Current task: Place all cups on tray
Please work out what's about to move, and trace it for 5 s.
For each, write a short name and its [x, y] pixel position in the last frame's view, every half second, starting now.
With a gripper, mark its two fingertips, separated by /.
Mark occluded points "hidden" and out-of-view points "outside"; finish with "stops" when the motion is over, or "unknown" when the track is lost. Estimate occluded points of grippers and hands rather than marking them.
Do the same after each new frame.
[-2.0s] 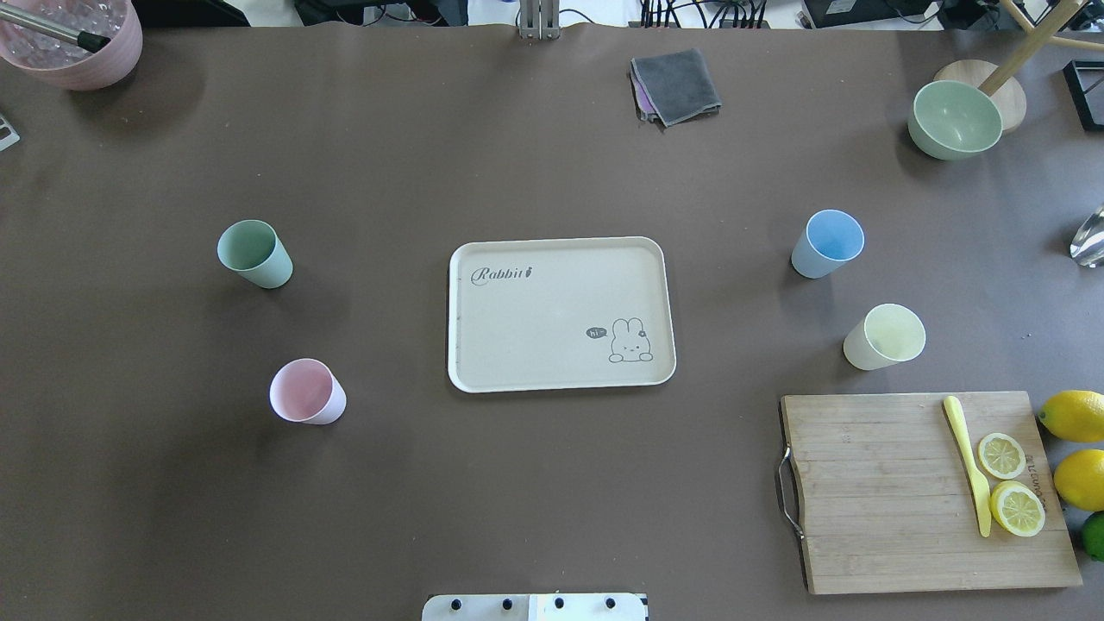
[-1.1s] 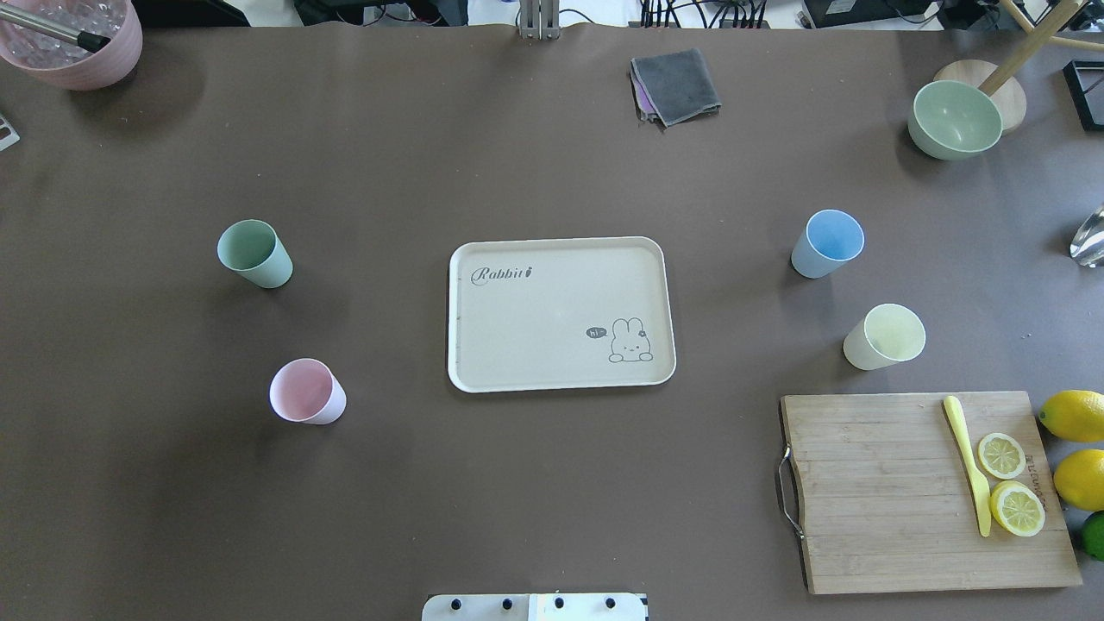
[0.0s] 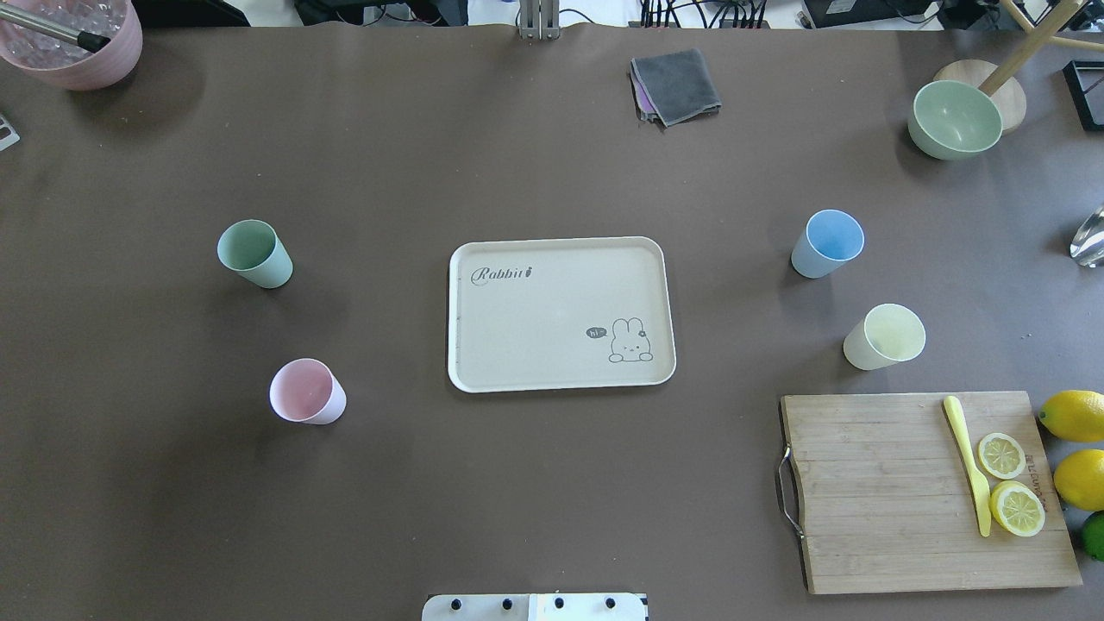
robot's left gripper: outside outside outside outside outside/[56, 212] [94, 268]/[157, 256] [157, 312]/[220, 299] [171, 323]/[234, 310] [178, 344]/[240, 332] [194, 360]/[247, 351] [215, 382]/[269, 374]
robot's right gripper: outside outside outside outside outside [994, 233]/[1062, 234] [921, 263]/[986, 260] [895, 307]/[958, 300] [884, 334]/[946, 325] [893, 338]/[919, 335] [885, 322]/[887, 322]

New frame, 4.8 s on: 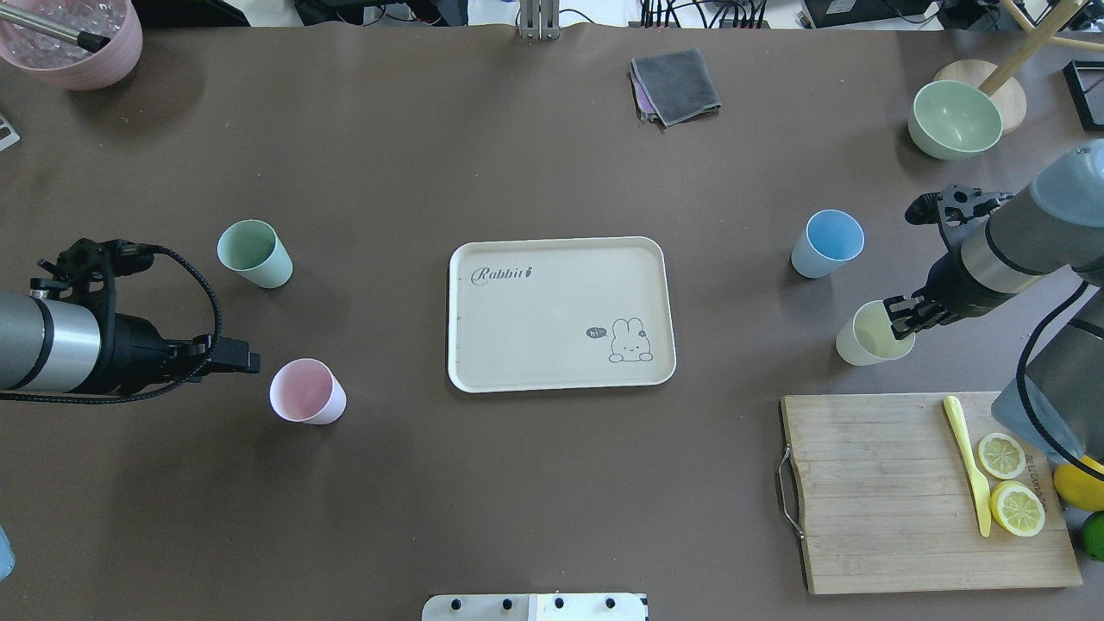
pale yellow cup: [876, 333] [867, 313] [857, 294] [813, 289] [732, 297] [657, 299] [623, 300] stops
pink cup: [307, 392] [307, 392] [307, 392] [310, 387] [329, 375] [374, 358] [413, 344] [471, 342] [492, 337] stops
robot's left gripper: [204, 372]/[257, 364] [225, 391]/[279, 384] [252, 388]/[303, 382] [281, 386]/[294, 385] [294, 382]/[296, 382] [344, 364]/[346, 363] [404, 345]/[406, 344] [465, 347]/[467, 347] [464, 343]/[466, 342] [467, 337]/[476, 335] [437, 334]/[499, 318]
robot's right gripper: [894, 331]/[896, 331] [883, 307]/[885, 307] [884, 290]/[886, 290] [840, 282]/[842, 282] [747, 307]/[749, 307] [665, 303]/[667, 303] [633, 301]/[652, 303] [657, 235]/[720, 246] [793, 181]/[859, 188] [854, 173]/[919, 178] [841, 206]/[904, 210]

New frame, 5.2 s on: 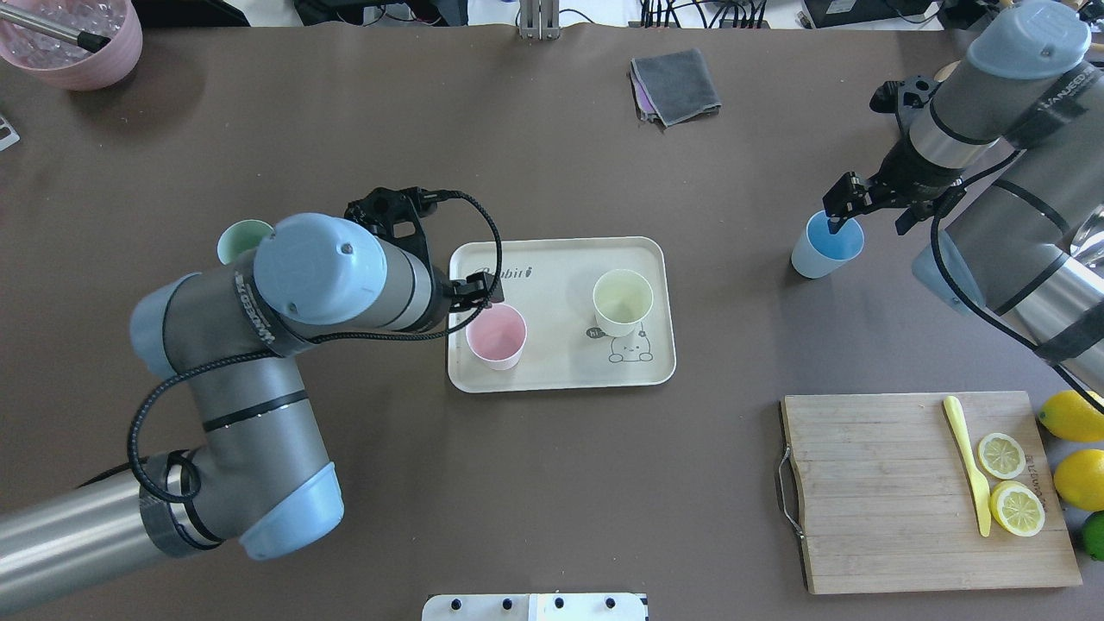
blue cup: [828, 243] [828, 243] [815, 218] [783, 180] [748, 171] [710, 180] [687, 179] [651, 213] [614, 247] stops
green cup: [255, 254] [255, 254] [255, 254] [255, 254] [255, 254] [257, 255] [264, 258] [285, 232] [307, 205] [351, 203] [435, 250]
robot's left gripper: [420, 313]/[485, 298] [325, 224]/[399, 214] [205, 166]/[279, 170] [167, 185]/[231, 194] [175, 219]/[235, 222] [193, 252]/[246, 254] [237, 259]/[241, 259] [265, 223]/[267, 223] [281, 204]/[283, 204] [322, 205]/[323, 205] [410, 253]/[412, 253]
robot's right gripper: [832, 226]/[894, 227] [829, 246]/[860, 245] [831, 222]/[833, 222] [800, 184]/[803, 184] [769, 177]/[771, 177] [731, 189]/[733, 189] [706, 181]/[708, 181] [658, 217]/[660, 217] [631, 256]/[633, 256] [626, 218]/[665, 222] [687, 169]/[751, 178]

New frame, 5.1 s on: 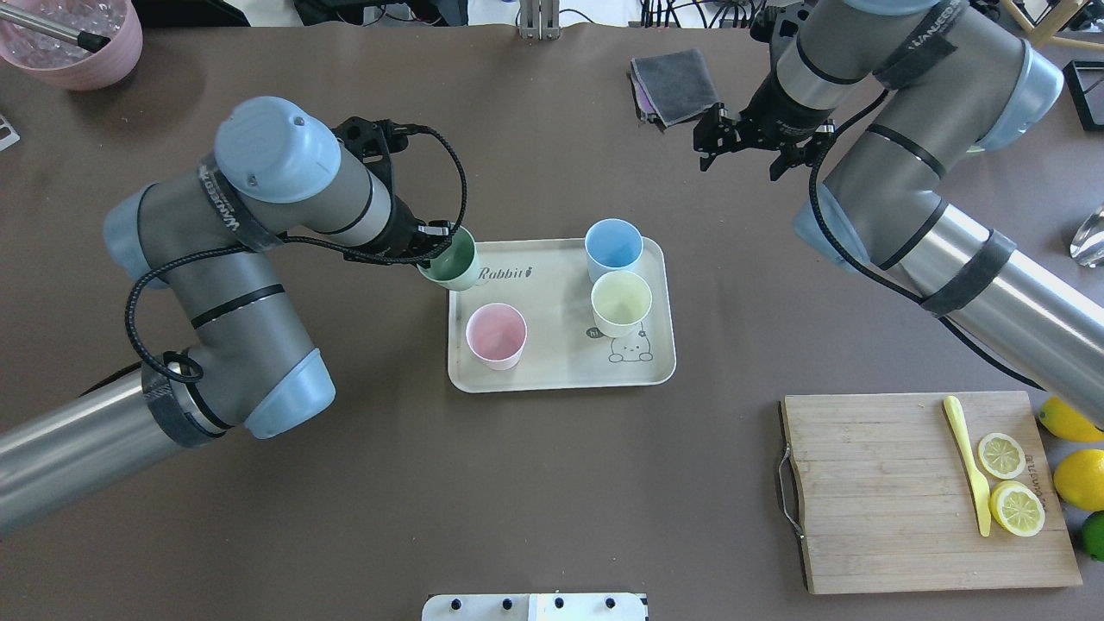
green cup: [448, 257] [465, 257] [481, 257] stops
robot's left gripper: [420, 258]/[422, 258] [453, 263]/[455, 263] [442, 255]/[470, 252] [336, 201]/[402, 208] [181, 114]/[252, 119] [27, 102]/[101, 116] outside outside outside outside outside
robot's right gripper: [700, 165]/[764, 174] [749, 147]/[813, 155] [795, 154]/[860, 161] [873, 162]/[938, 168] [978, 186]/[1043, 194] [1071, 216]/outside outside outside outside outside outside

